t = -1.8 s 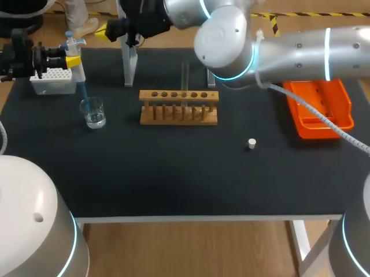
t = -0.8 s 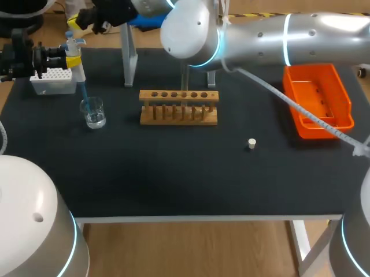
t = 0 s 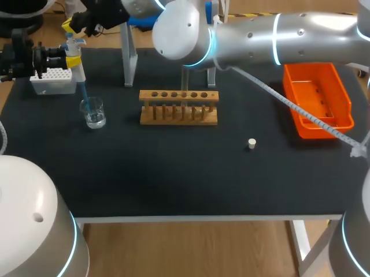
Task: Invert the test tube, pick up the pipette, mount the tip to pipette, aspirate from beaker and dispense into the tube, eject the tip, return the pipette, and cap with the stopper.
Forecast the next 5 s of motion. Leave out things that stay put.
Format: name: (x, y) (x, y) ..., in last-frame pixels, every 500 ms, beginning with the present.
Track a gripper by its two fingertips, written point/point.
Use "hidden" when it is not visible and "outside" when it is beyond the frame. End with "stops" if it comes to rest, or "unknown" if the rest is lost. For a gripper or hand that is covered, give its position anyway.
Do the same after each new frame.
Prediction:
robot's right gripper: (63, 29)/(63, 29) (63, 31)/(63, 31) (64, 33)/(64, 33) (65, 38)/(65, 38) (64, 37)/(64, 37) (74, 27)/(78, 15) (132, 35)/(131, 12) (180, 44)/(177, 22) (195, 63)/(193, 42) (194, 65)/(193, 44) (193, 68)/(192, 47)

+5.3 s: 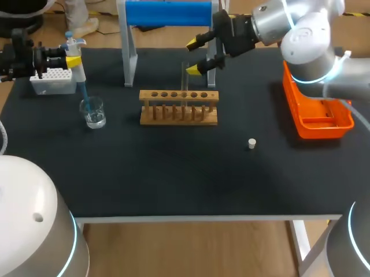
white pipette with blue tip: (76, 65) (76, 65) (76, 65) (76, 65) (76, 65) (76, 65) (76, 65) (77, 63) (78, 56) (80, 46) (90, 24)
robot's left gripper: (80, 52)/(80, 57) (80, 52)/(80, 57) (80, 52)/(80, 57) (80, 52)/(80, 57) (80, 52)/(80, 57) (80, 52)/(80, 57) (80, 52)/(80, 57) (79, 52)/(80, 57) (82, 42)/(83, 48) (84, 32)/(85, 37) (95, 9)/(96, 15)
robot's right gripper: (186, 71)/(185, 50) (188, 73)/(186, 53) (190, 80)/(186, 60) (186, 84)/(182, 63) (180, 83)/(176, 62) stops

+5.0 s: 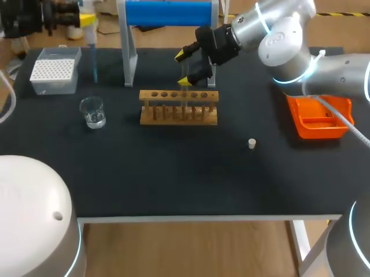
white pipette with blue tip: (90, 24) (129, 3) (157, 0) (163, 0) (167, 0) (173, 0) (176, 0) (175, 0) (172, 0) (177, 0) (182, 0)
robot's left gripper: (95, 9)/(96, 15) outside outside outside outside outside outside outside outside outside outside

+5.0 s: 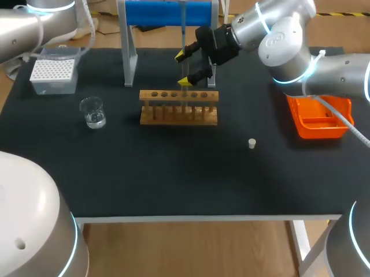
white pipette with blue tip: (182, 0) (181, 0) (179, 0) (179, 0) (183, 0) (186, 0) (184, 1) (181, 3) (180, 3) (180, 6) (180, 8)

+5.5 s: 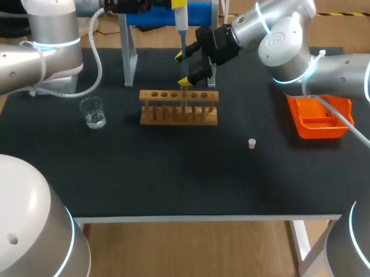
robot's left gripper: outside outside/(186, 1) (185, 1)/(184, 5) stops
robot's right gripper: (178, 83)/(175, 62) (178, 83)/(175, 62) (178, 83)/(175, 62) (178, 83)/(175, 62) (178, 83)/(175, 62) (178, 83)/(174, 62) (178, 83)/(175, 62) (178, 83)/(175, 62) (182, 82)/(179, 60) (200, 62)/(199, 40) (213, 30)/(216, 9)

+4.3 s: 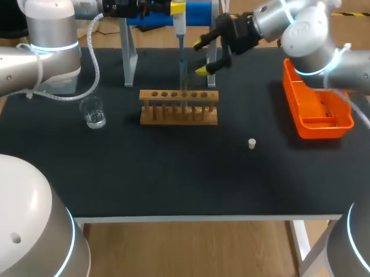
robot's right gripper: (195, 72)/(192, 50) (206, 33)/(209, 12) (216, 28)/(219, 7) outside outside outside outside outside outside outside outside

